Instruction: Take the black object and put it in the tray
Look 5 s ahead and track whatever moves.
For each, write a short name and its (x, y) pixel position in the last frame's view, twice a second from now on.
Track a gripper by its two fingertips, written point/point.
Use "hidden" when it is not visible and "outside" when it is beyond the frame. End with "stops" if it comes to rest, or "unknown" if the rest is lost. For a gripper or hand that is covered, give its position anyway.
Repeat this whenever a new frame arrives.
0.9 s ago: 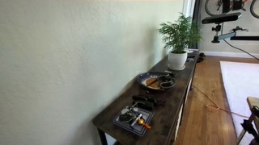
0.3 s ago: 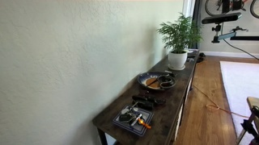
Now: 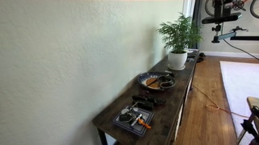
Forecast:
gripper: (217, 17)/(225, 16) (194, 38)/(200, 41) (188, 45)/(194, 50) (187, 46)/(194, 51) (170, 59)/(174, 67) (163, 72)/(167, 81) (164, 74)/(167, 83) (162, 84)/(167, 94) (161, 91)/(165, 101) (161, 92)/(165, 102) (161, 95)/(165, 106)

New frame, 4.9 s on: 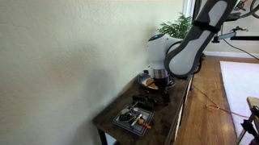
black sunglasses: (156, 100) (156, 100) (156, 100) (156, 99) (156, 97) (157, 87) (158, 80) (156, 81) (154, 82) (152, 83) (151, 84)
gripper: (161, 94)/(166, 105) (159, 97)/(163, 107) (158, 100)/(161, 107) (158, 101)/(160, 105) (159, 98)/(161, 102) (159, 87)/(161, 91) (160, 78)/(161, 82) (156, 79)/(156, 83) (152, 83)/(152, 86) (151, 82)/(151, 88) (152, 79)/(153, 87)

